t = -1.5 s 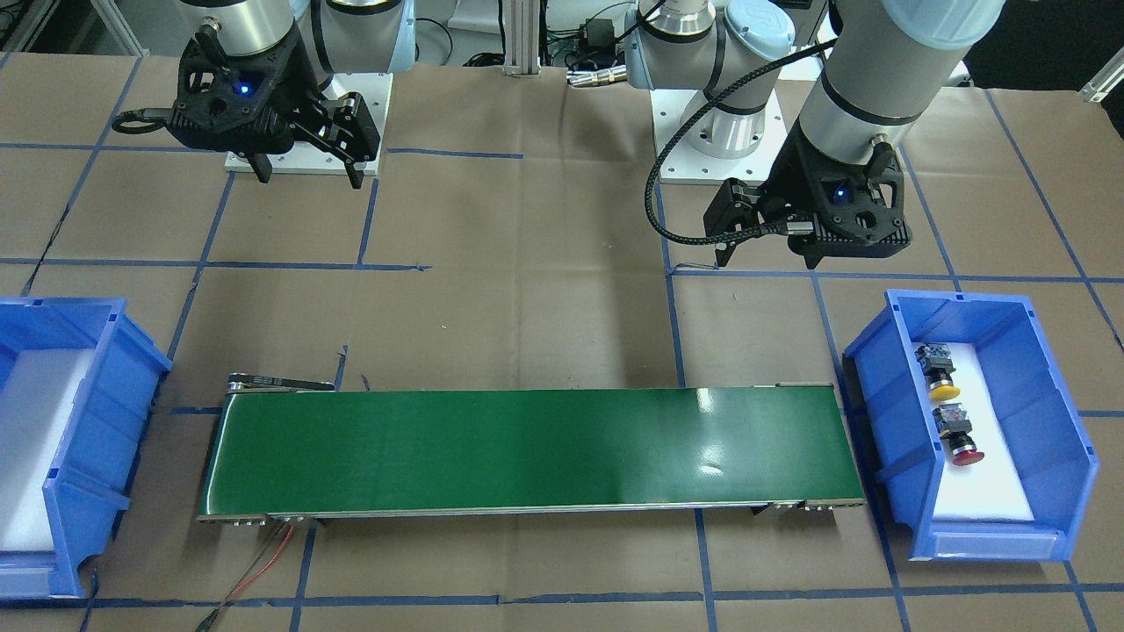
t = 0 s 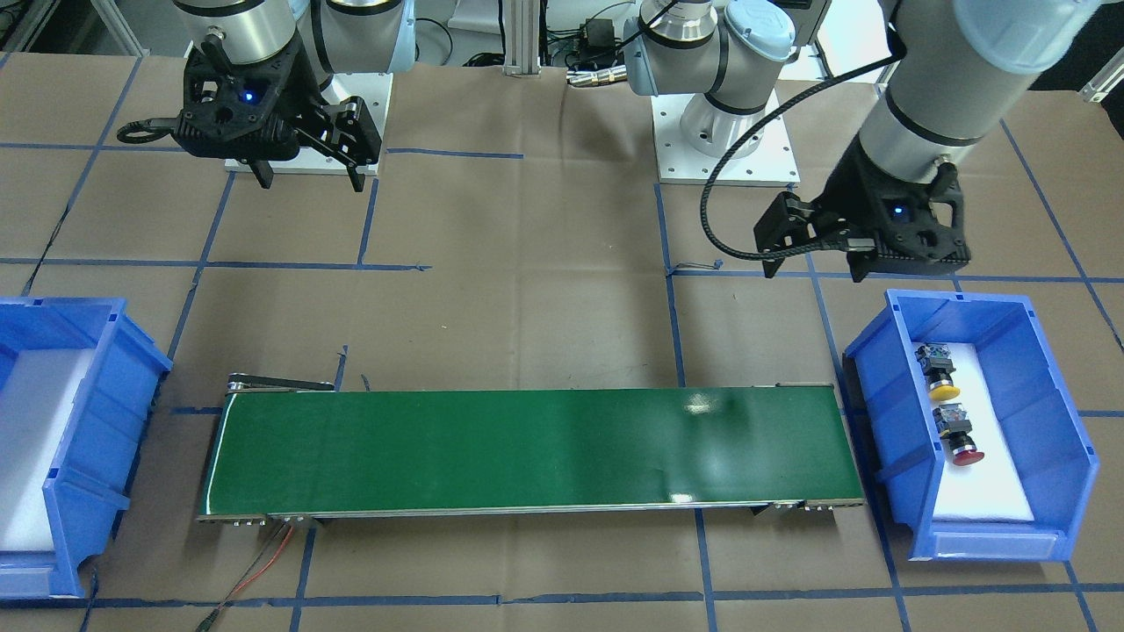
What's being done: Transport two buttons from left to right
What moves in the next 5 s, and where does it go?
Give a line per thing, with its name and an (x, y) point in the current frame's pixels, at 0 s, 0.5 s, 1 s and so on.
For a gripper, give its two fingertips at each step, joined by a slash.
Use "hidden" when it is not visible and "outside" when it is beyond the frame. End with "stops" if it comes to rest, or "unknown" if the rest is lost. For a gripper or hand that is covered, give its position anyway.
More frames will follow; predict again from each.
yellow push button: (938, 370) (938, 370) (938, 370) (938, 370) (938, 370) (938, 370) (942, 369) (983, 355) (1023, 341) (990, 351) (899, 379)
robot's left gripper: (849, 276)/(769, 272) (993, 295)/(919, 285) (1050, 327)/(984, 318) (1022, 362)/(958, 355) (984, 372)/(923, 366) (966, 381)/(908, 376) (959, 382)/(909, 378) (950, 380)/(926, 379) (1017, 357)/(990, 356) (1042, 363)/(1012, 360) (931, 395)/(900, 395)

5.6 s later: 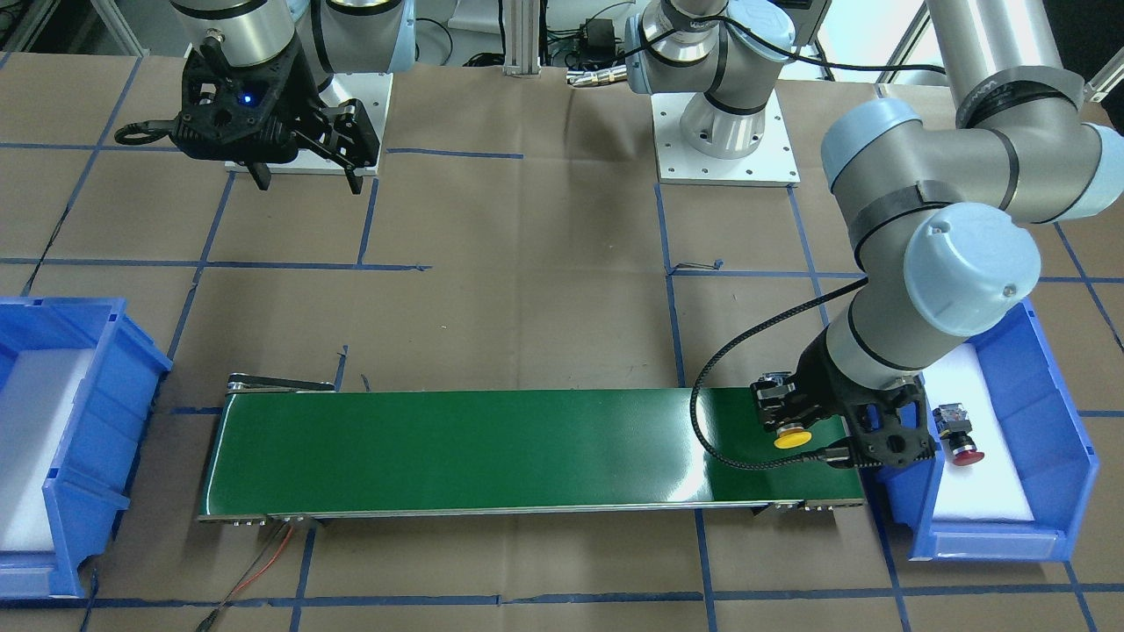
yellow push button: (785, 414) (765, 424) (749, 432) (739, 436) (730, 441) (713, 441) (696, 441) (680, 441) (664, 441) (647, 442) (631, 442)
robot's left gripper: (799, 419)/(769, 423) (779, 418)/(750, 418) (766, 443)/(738, 442) (782, 448)/(733, 447) (836, 409)/(758, 408) (916, 372)/(835, 374) (1024, 369)/(947, 368) (1067, 365)/(995, 361) (1039, 393)/(971, 390) (1013, 421)/(950, 419) (996, 436)/(934, 434)

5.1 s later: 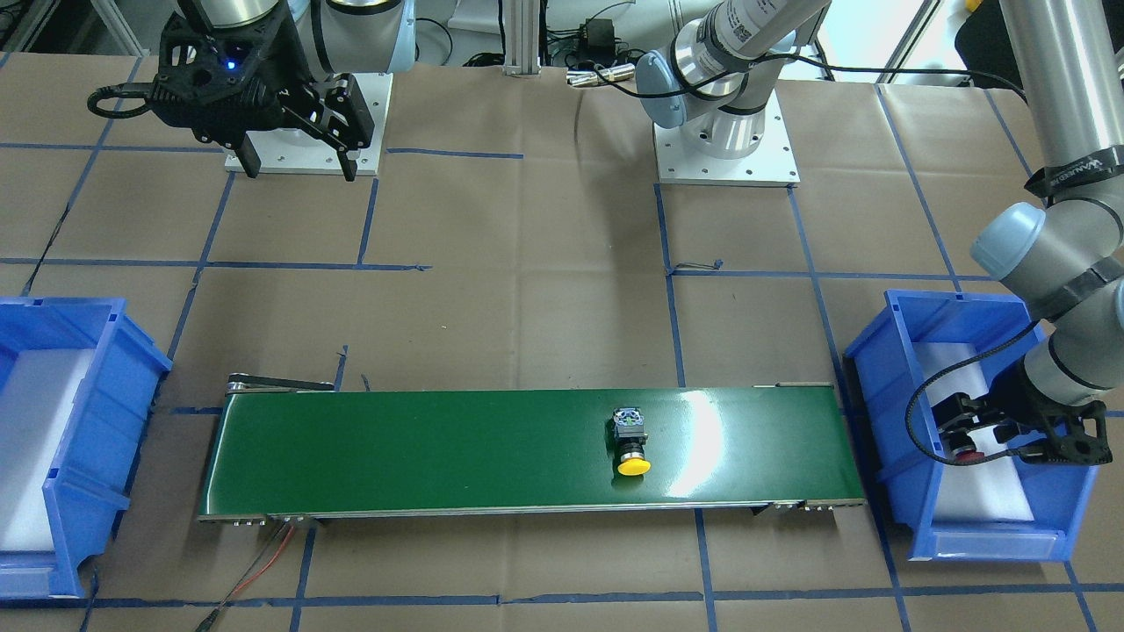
yellow push button: (629, 442) (613, 442) (598, 442) (584, 442) (569, 443) (554, 444) (539, 444) (523, 444) (508, 444) (492, 444) (475, 444)
red push button: (957, 434) (961, 434) (978, 426) (1024, 403) (1013, 392) (896, 402) (816, 413) (802, 425) (787, 437) (787, 442) (780, 444)
robot's left gripper: (994, 437)/(933, 435) (974, 441)/(930, 440) (977, 441)/(950, 440) (1025, 412)/(995, 411) (1025, 407)/(990, 403) (886, 416)/(850, 411) (818, 421)/(786, 417) (801, 443)/(771, 440) (799, 446)/(770, 443) (814, 447)/(778, 444) (857, 436)/(784, 431)

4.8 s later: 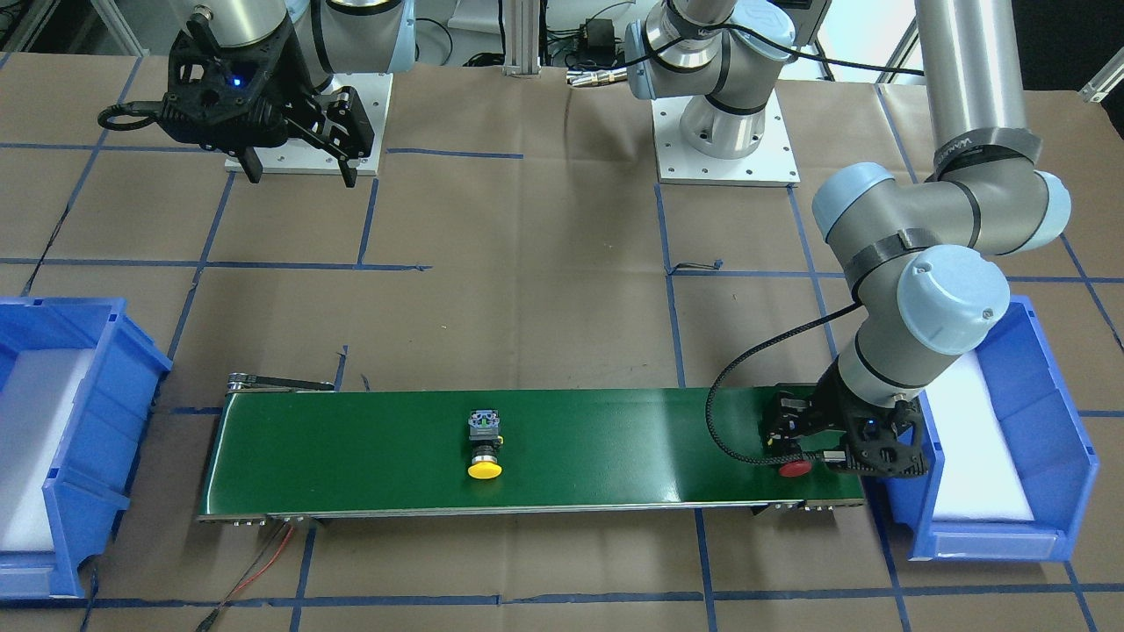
yellow push button: (483, 444) (465, 444) (448, 444) (430, 445) (413, 446) (395, 446) (376, 446) (358, 447) (329, 444) (216, 415) (104, 386)
red push button: (789, 444) (770, 444) (752, 444) (735, 444) (718, 444) (701, 444) (685, 445) (668, 445) (651, 446) (634, 447) (617, 447)
robot's left gripper: (837, 447)/(779, 442) (874, 401)/(796, 395) (850, 308)/(765, 304) (818, 253)/(735, 249) (817, 238)/(735, 235) (813, 247)/(732, 244) stops
robot's right gripper: (348, 183)/(262, 179) (353, 196)/(268, 192) (356, 229)/(271, 226) (357, 310)/(271, 308) (360, 390)/(276, 387) (350, 445)/(268, 440) (378, 447)/(300, 444) (390, 442)/(317, 439) (378, 434)/(326, 432) (345, 430)/(313, 428) (201, 379)/(163, 375)

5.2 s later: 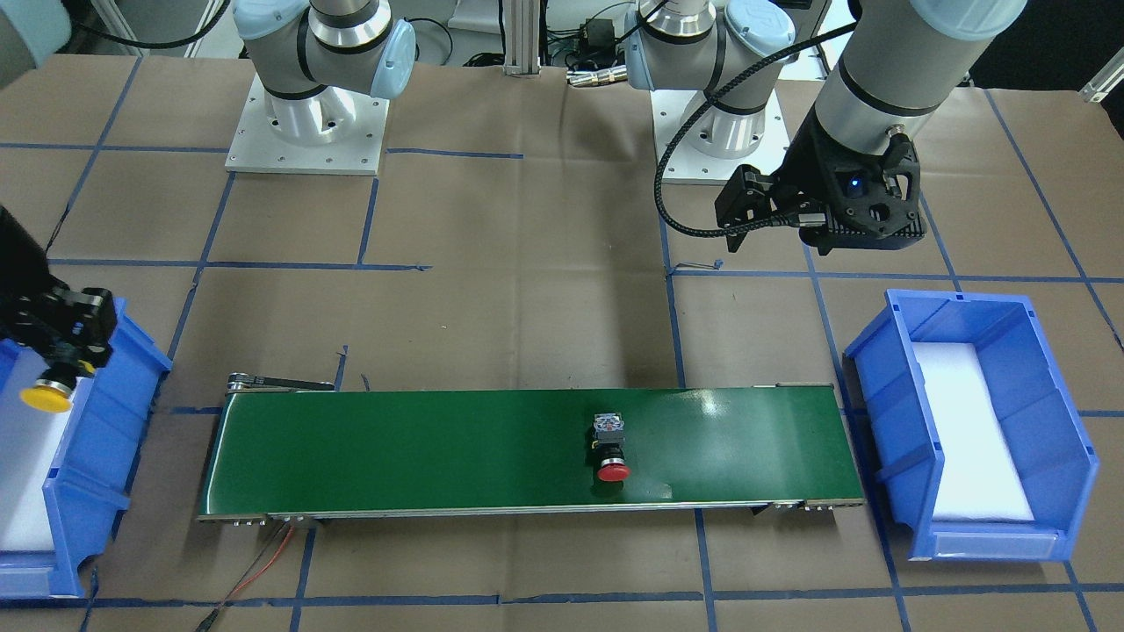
red push button: (609, 448) (591, 448) (573, 448) (555, 448) (536, 449) (518, 449) (499, 449) (480, 450) (460, 451) (441, 451) (421, 452)
robot's right gripper: (105, 360)/(65, 358) (4, 341)/outside (49, 373)/(16, 374) (76, 384)/(45, 385) (83, 382)/(51, 382) (88, 380)/(19, 381) (9, 380)/outside outside (158, 322)/(53, 308) (304, 332)/(210, 317) (377, 375)/(289, 366)

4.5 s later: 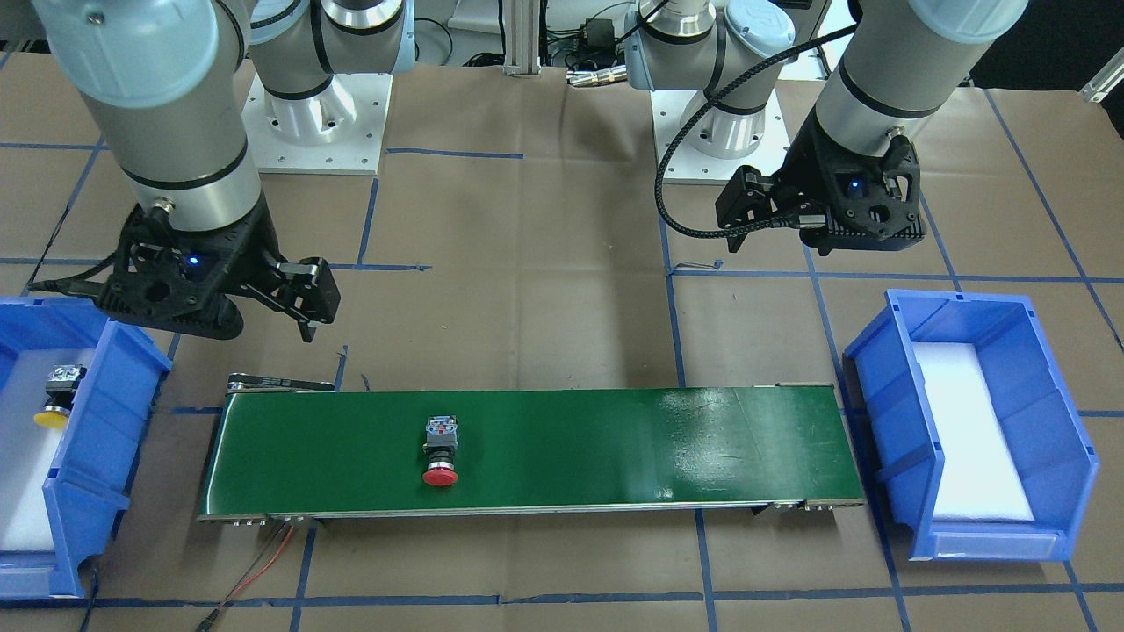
red push button: (441, 451) (421, 452) (402, 453) (384, 453) (364, 453) (288, 447) (212, 441) hidden hidden hidden hidden
robot's right gripper: (305, 333)/(210, 317) (378, 375)/(289, 367) (414, 404)/(335, 400) (410, 430)/(335, 426) (400, 452)/(330, 448) (375, 440)/(331, 436) (303, 423)/(270, 420) (79, 426)/(37, 425) outside outside (42, 475)/(8, 476)

